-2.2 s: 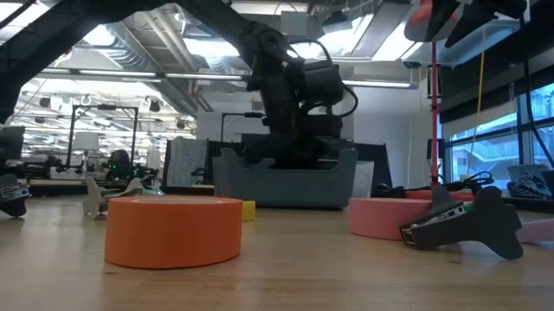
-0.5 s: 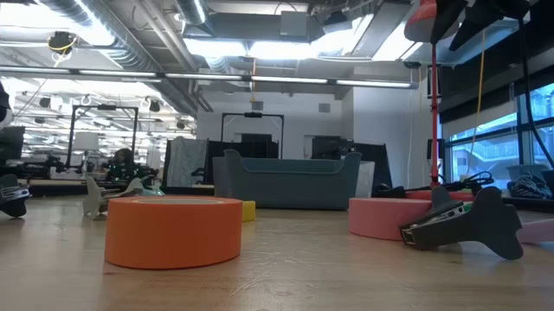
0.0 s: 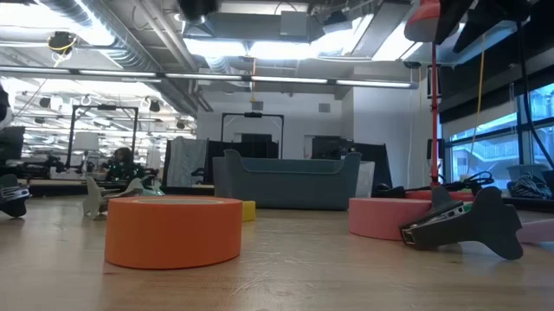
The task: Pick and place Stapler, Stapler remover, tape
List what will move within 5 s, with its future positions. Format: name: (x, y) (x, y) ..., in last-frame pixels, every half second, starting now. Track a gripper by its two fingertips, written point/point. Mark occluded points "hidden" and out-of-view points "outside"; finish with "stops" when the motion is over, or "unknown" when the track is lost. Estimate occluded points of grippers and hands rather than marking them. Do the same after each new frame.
pink stapler: (540, 232) (540, 232) (540, 232) (540, 232) (540, 232) (540, 232) (540, 232) (539, 229) (521, 208) (437, 130) (362, 115)
robot's left gripper: outside (114, 123)/(116, 104) (124, 114)/(131, 108) (139, 107)/(148, 100) stops
robot's right gripper: (438, 44)/(455, 52) (432, 56)/(449, 71) (430, 53)/(442, 79) (514, 85)/(525, 112) outside outside outside outside outside (460, 109)/(460, 109) (353, 100)/(353, 100)

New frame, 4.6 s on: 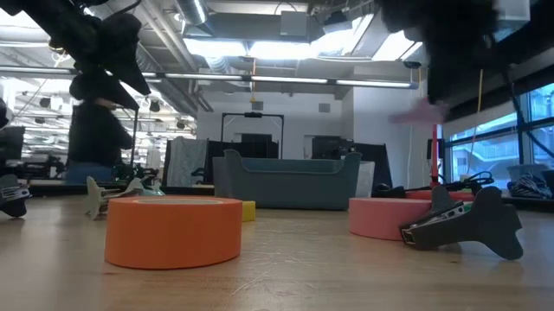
pink stapler: (420, 115) (347, 115) hidden hidden hidden hidden hidden hidden hidden hidden hidden
robot's left gripper: (138, 109)/(149, 97) (138, 109)/(149, 97) (141, 107)/(151, 94) (152, 98)/(162, 84) (152, 98)/(161, 84) (152, 98)/(161, 84) (152, 98)/(161, 84) (153, 97)/(160, 82) (141, 99)/(142, 74) (183, 119)/(189, 87) (237, 98)/(255, 60)
robot's right gripper: (430, 104)/(430, 104) (346, 111)/(346, 111) (332, 152)/(332, 152) (324, 169)/(324, 169) (327, 183)/(327, 183) (323, 182)/(327, 183) (324, 150)/(331, 152) (361, 96)/(368, 98) (389, 83)/(397, 84) (388, 83)/(396, 83) (398, 85)/(402, 84)

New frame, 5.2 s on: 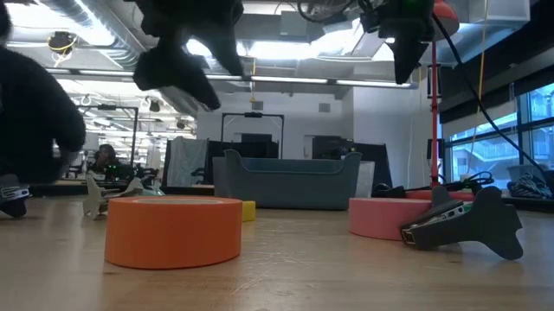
blue-gray plastic basket: (287, 182) (287, 182) (287, 182) (287, 182) (287, 182) (287, 182) (287, 182) (287, 182) (284, 175) (279, 170) (273, 175)
small yellow block: (244, 211) (244, 211) (244, 211) (244, 211) (245, 209) (248, 141) (244, 127) hidden hidden hidden hidden
robot's left gripper: (217, 107)/(237, 80) (207, 131)/(227, 110) (221, 186)/(242, 176) (221, 225)/(239, 226) (229, 213)/(233, 213) (240, 118)/(243, 116) (239, 131)/(242, 130) (247, 167)/(249, 166) (254, 195)/(255, 194) (256, 189)/(259, 190) (264, 158)/(268, 156)
robot's right gripper: (399, 84)/(402, 82) (406, 66)/(411, 66) (400, 62)/(404, 63) (401, 63)/(404, 63) (401, 63)/(404, 63) (401, 65)/(405, 64) (399, 64)/(405, 65) (398, 68)/(405, 69) stops

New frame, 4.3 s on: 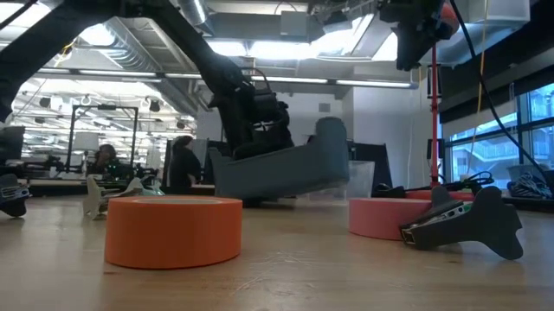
blue-gray plastic basket: (281, 168) (275, 173) (270, 178) (265, 182) stops
robot's left gripper: (255, 195)/(257, 196) (263, 166)/(267, 165) (261, 161)/(266, 159) (244, 104)/(248, 91) outside outside outside (17, 48)/outside (73, 73)/(54, 40) (102, 78)/(90, 50) (104, 78)/(92, 52)
robot's right gripper: (399, 70)/(406, 71) (399, 70)/(406, 71) (400, 70)/(407, 72) (416, 62)/(421, 65) (454, 19)/(459, 29) (468, 32)/(467, 52) (429, 1)/(429, 21) outside/(396, 5) (415, 52)/(416, 58) (398, 73)/(407, 89) (395, 130)/(406, 145)

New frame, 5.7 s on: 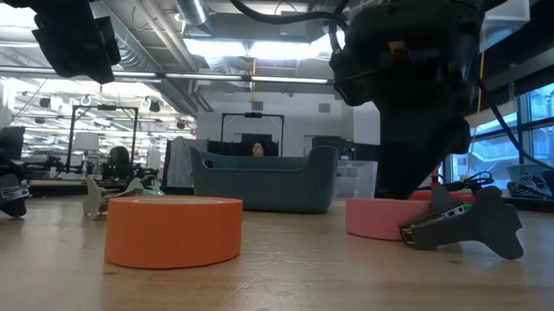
pink tape roll: (389, 219) (379, 219) (385, 206) (391, 206) (314, 95) (275, 100) (279, 147) (286, 175) stops
dark gray staple remover: (464, 223) (464, 223) (464, 223) (467, 224) (490, 227) (496, 227) stops
robot's left gripper: (108, 80)/(96, 53) (107, 79)/(96, 53) (106, 79)/(95, 53) (106, 78)/(95, 52) (108, 79)/(97, 53) (119, 79)/(110, 56) (118, 80)/(110, 56) (118, 80)/(109, 56) (117, 80)/(109, 56) (90, 88)/(75, 64) (89, 88)/(73, 65)
robot's right gripper: (388, 201)/(399, 209) (377, 186)/(384, 193) (387, 197)/(397, 202) (391, 226)/(399, 227) (323, 105)/(325, 108) (273, 102)/(275, 104) (279, 178)/(280, 178) (284, 184)/(291, 184) (279, 117)/(291, 118) (317, 28)/(327, 44) outside

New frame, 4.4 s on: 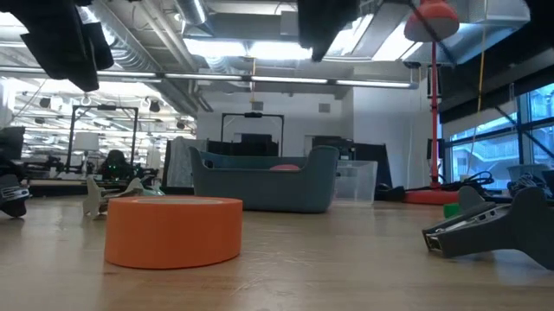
dark gray staple remover: (496, 227) (496, 227) (496, 227) (496, 227) (499, 229) (501, 231) (500, 234) (476, 175) (446, 99) (340, 62) (328, 133)
robot's left gripper: (93, 88)/(80, 65) (89, 88)/(73, 65) (99, 79)/(84, 53) (119, 67)/(106, 39) (118, 66)/(105, 38) (118, 66)/(105, 38) (118, 66)/(105, 38) (119, 67)/(106, 39) (122, 67)/(110, 40) (127, 69)/(116, 43) (149, 82)/(141, 63)
robot's right gripper: (308, 50)/(317, 61) outside outside outside/(468, 89) (516, 162)/(444, 179) (512, 217)/(442, 220) (505, 239)/(439, 234) (493, 237)/(474, 236) (461, 110)/(448, 116) (328, 58)/(329, 61) (317, 125)/(320, 127)

